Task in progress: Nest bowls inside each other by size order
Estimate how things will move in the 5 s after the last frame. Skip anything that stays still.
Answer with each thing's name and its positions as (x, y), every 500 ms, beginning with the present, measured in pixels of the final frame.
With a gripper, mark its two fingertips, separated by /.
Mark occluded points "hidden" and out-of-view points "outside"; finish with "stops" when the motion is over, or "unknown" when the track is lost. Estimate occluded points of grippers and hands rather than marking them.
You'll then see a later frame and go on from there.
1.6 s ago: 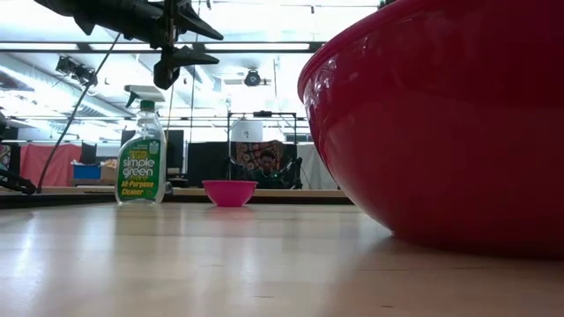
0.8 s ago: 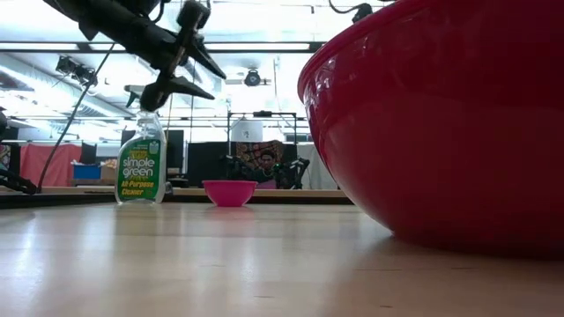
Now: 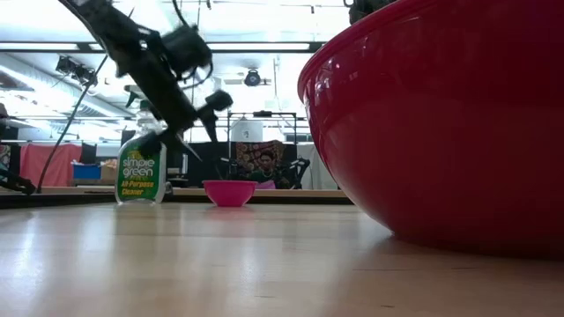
small pink bowl: (230, 193) (226, 191) (223, 190) (231, 175) (249, 123) (276, 37) (324, 4) hidden hidden hidden hidden
robot's left gripper: (204, 160)/(219, 149) (197, 183)/(213, 174) (198, 204)/(215, 196) (212, 199)/(213, 198) (239, 143)/(239, 143) (265, 57)/(265, 57) (332, 27)/(332, 26) (383, 33)/(384, 32) (395, 71)/(396, 70) (418, 54)/(419, 53) (427, 92)/(428, 92)
robot's right gripper: (341, 63)/(343, 74) (341, 61)/(342, 72) (338, 59)/(339, 70) (337, 59)/(339, 69) (330, 53)/(334, 65) (348, 41)/(356, 53) (383, 13)/(387, 27) outside/(403, 3) (398, 11)/(399, 27) (397, 7)/(397, 23) (411, 15)/(412, 29)

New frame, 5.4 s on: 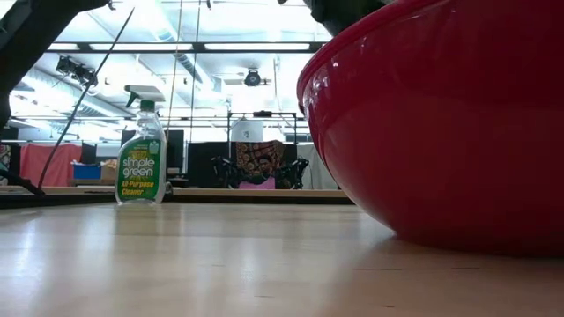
robot's left gripper: (440, 108)/(441, 108) (440, 117)/(446, 113) (426, 126)/(458, 99) (398, 116)/(440, 81) (376, 114)/(403, 99) (400, 92)/(424, 77) (353, 39)/(366, 27) (263, 44)/(267, 37) (195, 77)/(199, 67) (167, 112)/(170, 101) (152, 110)/(154, 98)
robot's right gripper: (410, 16)/(412, 30) (410, 16)/(412, 29) (410, 16)/(412, 29) (411, 14)/(412, 28) (411, 14)/(412, 28) (408, 16)/(410, 30) (440, 14)/(439, 30) (461, 28)/(458, 47) (455, 60)/(455, 78) (435, 62)/(434, 80) (429, 71)/(427, 85)

